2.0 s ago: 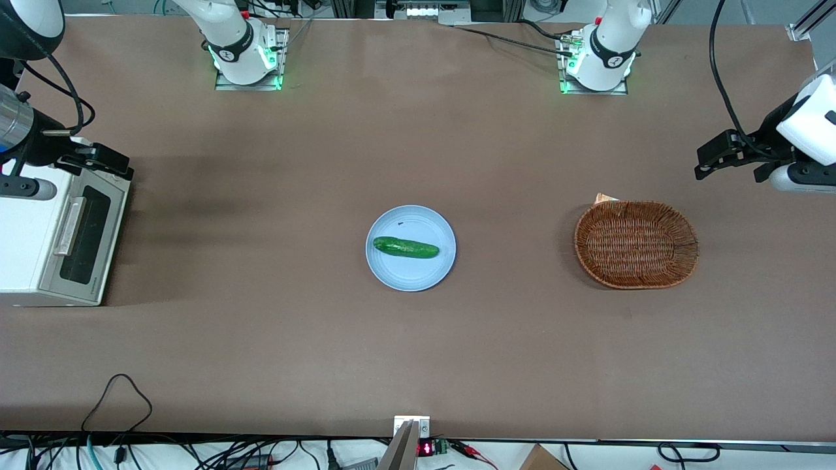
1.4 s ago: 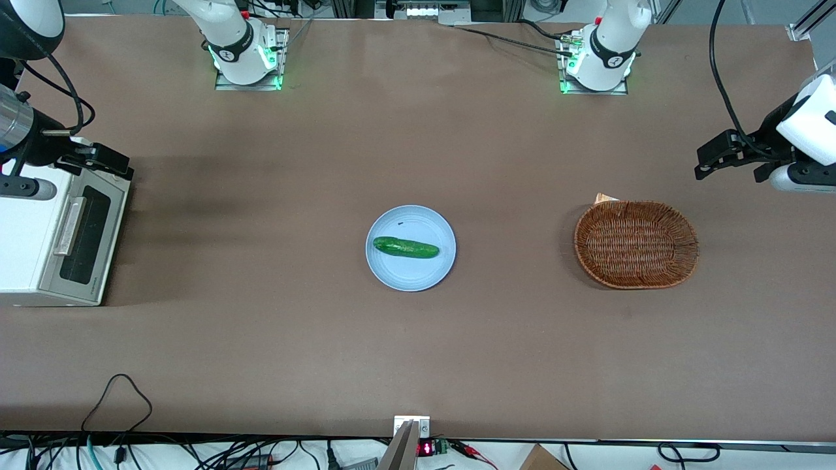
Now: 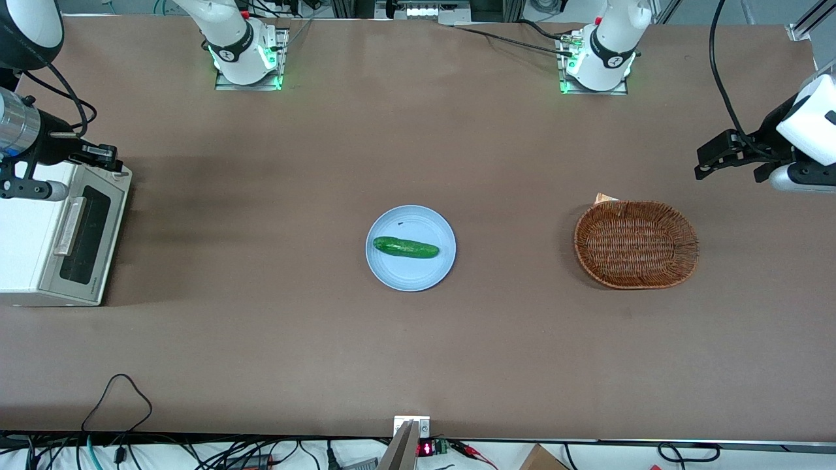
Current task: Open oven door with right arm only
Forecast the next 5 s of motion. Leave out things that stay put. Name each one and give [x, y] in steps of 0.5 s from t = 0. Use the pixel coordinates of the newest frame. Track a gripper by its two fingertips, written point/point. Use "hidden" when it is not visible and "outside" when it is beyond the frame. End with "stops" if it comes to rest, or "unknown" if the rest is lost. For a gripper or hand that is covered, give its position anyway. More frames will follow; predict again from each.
gripper: [114, 167]/[121, 168] [88, 158]/[92, 158] [72, 168]/[74, 169] [45, 184]/[47, 185] [60, 212]/[61, 212] [61, 221]/[62, 221] [65, 224]/[67, 225] [67, 225]/[69, 226] [69, 226]/[71, 226] [76, 227]/[77, 227] [95, 229]/[96, 229]

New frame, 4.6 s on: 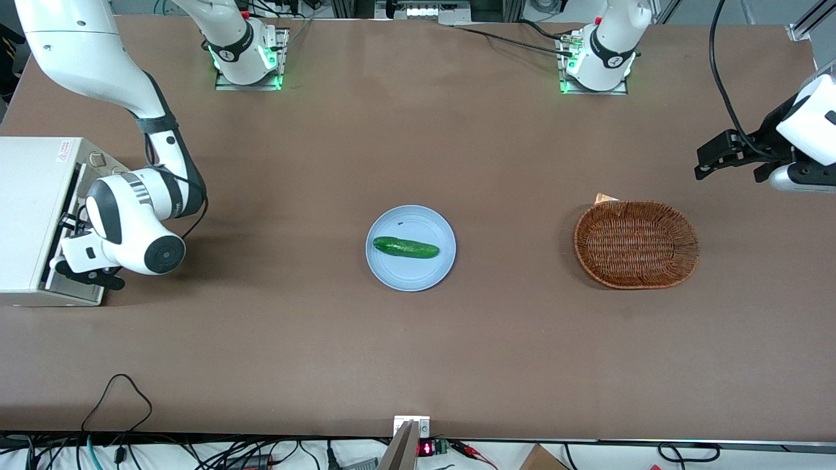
toaster oven door: [91, 238] [103, 238] [115, 239] [128, 241] [132, 243] [136, 244] stops
gripper: [78, 227]/[79, 228] [99, 230]/[101, 230] [127, 235]/[128, 235] [149, 241]/[151, 241] [161, 244]/[162, 245] [166, 245]/[168, 246] [170, 246]/[171, 246] [166, 243]/[188, 251] [179, 241]/[212, 258] [174, 232]/[212, 249] [124, 217]/[163, 235]

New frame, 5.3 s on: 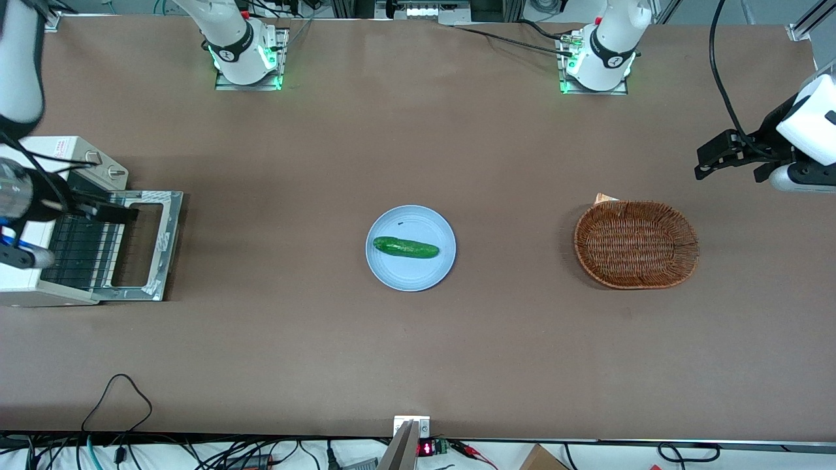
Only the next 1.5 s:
gripper: [91, 199]/[135, 213] [90, 194]/[136, 193] [115, 174]/[161, 170] [111, 173]/[156, 170]

